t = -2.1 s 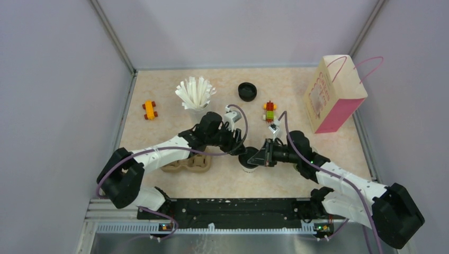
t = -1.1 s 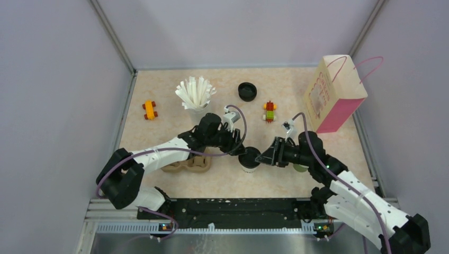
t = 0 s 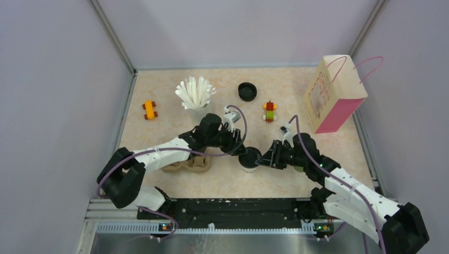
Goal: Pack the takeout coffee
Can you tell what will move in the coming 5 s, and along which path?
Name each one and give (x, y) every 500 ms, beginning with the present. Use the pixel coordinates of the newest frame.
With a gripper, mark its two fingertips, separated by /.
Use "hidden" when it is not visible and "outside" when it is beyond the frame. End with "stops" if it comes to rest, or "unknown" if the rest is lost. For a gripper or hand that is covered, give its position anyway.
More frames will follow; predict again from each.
robot's left gripper: (242, 149)/(248, 152) (242, 149)/(248, 152) (243, 148)/(249, 151) (244, 149)/(249, 153) (244, 150)/(249, 153) (244, 150)/(249, 153) (242, 150)/(248, 154) (237, 148)/(246, 153) (233, 145)/(240, 148) (233, 159)/(238, 161) (230, 144)/(238, 148)
robot's right gripper: (257, 162)/(260, 163) (257, 162)/(260, 163) (261, 154)/(266, 155) (259, 151)/(263, 151) (259, 152)/(261, 152) (259, 153)/(261, 153) (260, 152)/(262, 153) (262, 144)/(268, 144) (255, 151)/(256, 151) (252, 157)/(253, 157) (253, 147)/(255, 147)

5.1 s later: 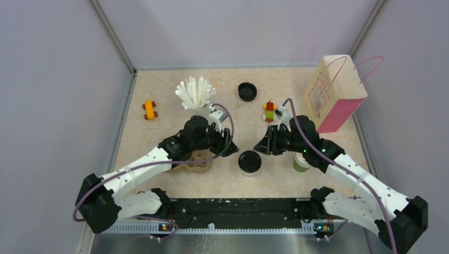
robot's left gripper: (230, 145)/(239, 149) (236, 152)/(243, 156) (239, 155)/(244, 158) (241, 156)/(245, 157) (241, 136)/(253, 144) (216, 123)/(232, 135) (194, 133)/(213, 144) (181, 137)/(202, 142) (175, 122)/(197, 128) (176, 128)/(198, 134) (150, 106)/(173, 114)
robot's right gripper: (254, 147)/(258, 147) (254, 147)/(260, 145) (255, 151)/(258, 150) (255, 152)/(258, 152) (254, 142)/(264, 141) (264, 138)/(280, 137) (261, 132)/(279, 130) (252, 132)/(268, 129) (245, 126)/(259, 119) (228, 147)/(239, 135) (194, 153)/(203, 140)

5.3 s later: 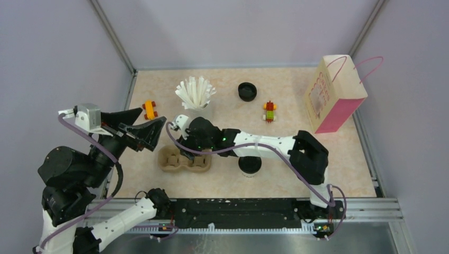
brown cardboard cup carrier: (185, 159) (185, 159) (185, 159) (185, 159) (185, 159) (185, 159) (184, 158) (183, 156) (184, 150) (226, 115) (281, 75)
robot's left gripper: (142, 107)/(164, 116) (128, 110)/(149, 118) (131, 110)/(152, 118) (132, 110)/(153, 118) (131, 110)/(153, 118) (129, 111)/(151, 118) (129, 112)/(151, 119) (129, 111)/(151, 119) (130, 111)/(152, 118) (141, 114)/(164, 121) (181, 128)/(202, 137)
robot's right gripper: (181, 153)/(187, 143) (180, 159)/(184, 150) (180, 160)/(183, 150) (181, 162)/(184, 152) (181, 162)/(184, 153) (182, 162)/(184, 154) (182, 161)/(183, 154) (179, 159)/(181, 153) (180, 151)/(183, 146) (217, 130)/(222, 126) (280, 79)/(287, 78)

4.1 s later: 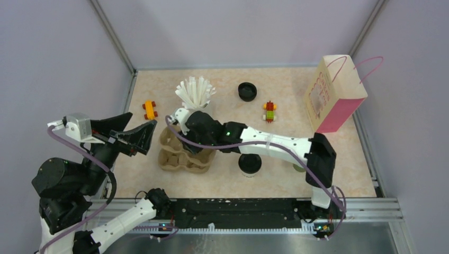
pink and cream paper bag: (335, 94) (335, 94) (335, 94) (335, 94) (335, 94) (335, 94) (333, 94) (331, 94) (329, 94) (326, 95) (325, 96)
brown cardboard cup carrier: (186, 145) (241, 105) (296, 65) (342, 36) (348, 46) (351, 58) (342, 71) (336, 76) (334, 77) stops
robot's left gripper: (132, 112)/(155, 119) (150, 117)/(173, 123) (187, 132)/(206, 142) (192, 133)/(211, 144) stops
robot's right gripper: (185, 146)/(188, 141) (232, 121)/(238, 118) (297, 62)/(305, 61) (349, 33)/(358, 34) (366, 39)/(375, 40) (353, 55)/(361, 56) (335, 75)/(342, 75) (331, 76)/(337, 76) (331, 74)/(337, 73) (327, 79)/(334, 78) (328, 79)/(336, 78)

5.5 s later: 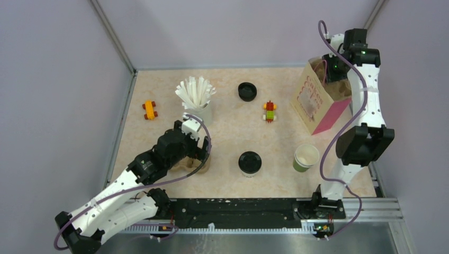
pink and cream paper bag: (323, 96) (324, 97) (324, 97) (322, 97) (319, 95) (308, 94) (303, 116) (302, 114) (295, 111) stops
brown cardboard cup carrier: (332, 80) (332, 80) (332, 82) hidden hidden hidden (300, 116) (300, 116) (292, 116) stops
robot's left gripper: (192, 135)/(210, 145) (192, 135)/(210, 145) (191, 134)/(210, 145) (191, 134)/(210, 145) (191, 135)/(210, 145) (191, 134)/(210, 145) (191, 134)/(210, 145) (199, 132)/(217, 143) (200, 131)/(218, 142) (201, 130)/(219, 141) (218, 115)/(237, 120)
robot's right gripper: (326, 81)/(332, 79) (326, 79)/(334, 77) (321, 87)/(328, 86) (314, 96)/(322, 94) (315, 83)/(330, 82) (326, 69)/(343, 71) (315, 85)/(329, 88) (316, 79)/(330, 81) (316, 79)/(331, 82) (302, 89)/(319, 89) (283, 84)/(296, 83)

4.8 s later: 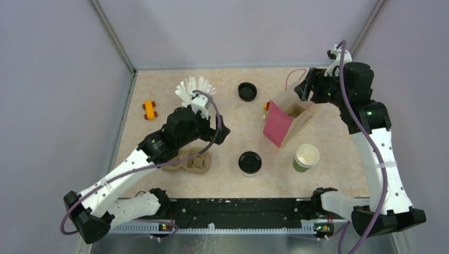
pink and cream paper bag: (295, 111) (295, 111) (295, 111) (288, 117) (280, 123) (267, 123) (252, 121) stops
robot's left gripper: (211, 123)/(229, 130) (212, 121)/(232, 126) (199, 130)/(219, 135) (198, 129)/(218, 130) (196, 127)/(217, 129) (195, 127)/(216, 129) (194, 126)/(215, 128) (195, 118)/(216, 118) (205, 112)/(226, 110) (202, 110)/(223, 106) (200, 111)/(221, 107)
robot's right gripper: (295, 88)/(310, 88) (264, 101)/(276, 97) (267, 105)/(282, 98) (274, 116)/(278, 113) (257, 113)/(257, 113) (244, 103)/(245, 103) (227, 101)/(231, 102) (245, 104)/(260, 100) (260, 151)/(272, 142) (245, 163)/(257, 150) (240, 165)/(253, 151)

